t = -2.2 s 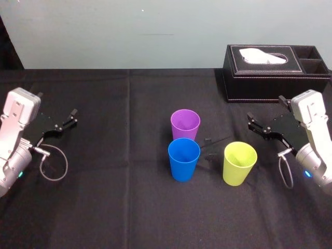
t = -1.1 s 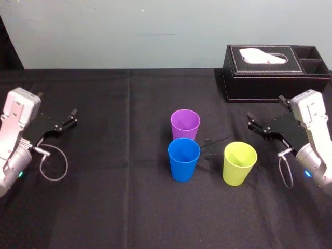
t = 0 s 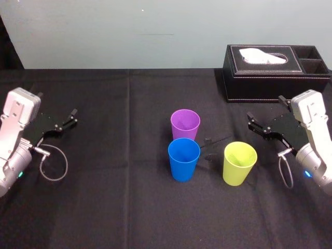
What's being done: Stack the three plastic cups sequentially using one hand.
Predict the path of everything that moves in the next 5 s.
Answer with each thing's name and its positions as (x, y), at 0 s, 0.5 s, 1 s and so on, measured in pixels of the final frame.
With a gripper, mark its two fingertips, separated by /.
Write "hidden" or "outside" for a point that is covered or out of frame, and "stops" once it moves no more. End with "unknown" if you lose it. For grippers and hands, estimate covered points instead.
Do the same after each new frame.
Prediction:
robot's right gripper: (249, 114)/(278, 99) (251, 109)/(280, 95) (265, 130)/(294, 115) (258, 173)/(284, 155) (243, 183)/(268, 165) (233, 181)/(258, 163) (230, 179)/(256, 162) (228, 175)/(253, 159) (224, 171)/(249, 154) (220, 169)/(245, 153) (221, 168)/(244, 153)

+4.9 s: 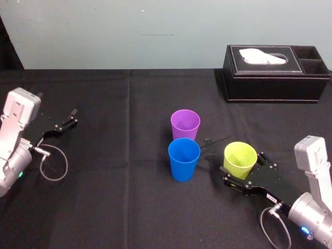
lime green plastic cup: (240, 163) (240, 161) (242, 146) (237, 112) (215, 93) (203, 93) (193, 96) (190, 101) (187, 104) stops
robot's right gripper: (221, 169)/(245, 153) (223, 166)/(242, 154) (225, 152)/(244, 140) (222, 113)/(241, 101) (197, 94)/(216, 82) (185, 94)/(203, 82) (178, 100)/(196, 88) (175, 105)/(193, 93) (173, 108)/(190, 96) stops

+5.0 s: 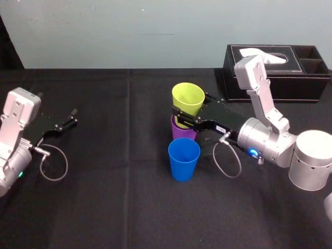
lime green plastic cup: (187, 105) (187, 109) (186, 113) (185, 126) stops
robot's right gripper: (173, 109)/(190, 96) (173, 113)/(189, 101) (172, 113)/(190, 100) (170, 115)/(193, 99) (176, 109)/(200, 91) (203, 146)/(226, 126) (214, 178)/(234, 155) (199, 180)/(220, 157) (186, 182)/(207, 159) (179, 181)/(199, 159) (171, 176)/(192, 155)

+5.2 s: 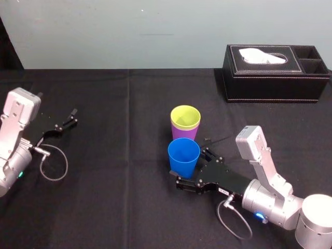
blue plastic cup: (184, 159) (184, 159) (184, 159) (185, 158) (187, 155) (188, 143) (185, 126) (186, 109) (188, 98) stops
robot's right gripper: (170, 173)/(191, 152) (169, 167)/(190, 146) (169, 167)/(190, 147) (172, 164)/(187, 149) (172, 164)/(188, 149) (175, 151)/(191, 136) (170, 134)/(186, 117) (170, 116)/(187, 100) (175, 103)/(192, 89) (175, 103)/(192, 89) (175, 106)/(191, 93)

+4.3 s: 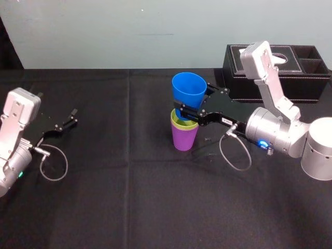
blue plastic cup: (188, 96) (188, 99) (188, 102) (187, 108) (186, 116) (185, 122) stops
robot's right gripper: (175, 102)/(191, 88) (175, 105)/(191, 91) (176, 107)/(191, 93) (174, 113)/(190, 99) (172, 114)/(192, 97) (174, 112)/(196, 93) (203, 101)/(229, 87) (222, 128)/(249, 117) (218, 145)/(244, 133) stops

